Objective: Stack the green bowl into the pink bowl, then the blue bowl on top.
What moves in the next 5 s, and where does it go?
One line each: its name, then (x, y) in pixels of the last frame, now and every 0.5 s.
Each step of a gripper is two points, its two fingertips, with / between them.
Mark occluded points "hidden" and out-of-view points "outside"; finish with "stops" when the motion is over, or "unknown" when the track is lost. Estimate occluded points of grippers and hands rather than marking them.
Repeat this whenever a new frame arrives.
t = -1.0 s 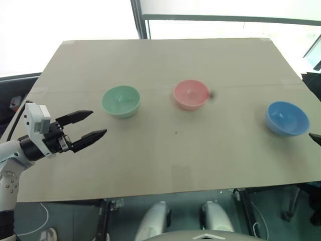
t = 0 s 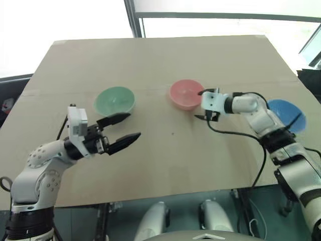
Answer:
pink bowl: (187, 94) (192, 104) (196, 116) (192, 120) (192, 123) (193, 124) (192, 125) (184, 123) (198, 123) (193, 125) (193, 125)
green bowl: (115, 102) (116, 102) (118, 101) (122, 100) (120, 100) (141, 93) (195, 120) (186, 118) (203, 121) (194, 123) (194, 122)
blue bowl: (284, 117) (284, 117) (283, 117) (286, 118) (287, 118) (289, 120) (285, 117) (285, 117) (278, 109) (220, 92) (198, 127)
left gripper: (131, 114)/(141, 133) (123, 115)/(138, 130) (118, 112)/(135, 125) (120, 108)/(135, 119) (126, 110)/(131, 114) (147, 107)/(150, 111) (196, 116)/(193, 131) (178, 89)/(184, 114) (165, 99)/(171, 125) (157, 105)/(166, 128) (155, 110)/(164, 133)
right gripper: (198, 94)/(194, 115) (198, 112)/(195, 125) (200, 125)/(196, 135) (199, 108)/(195, 133) (205, 97)/(195, 123) (219, 92)/(206, 116) (261, 97)/(239, 116) (274, 115)/(257, 123) (260, 110)/(256, 114) (211, 102)/(205, 108) (188, 129)/(185, 141)

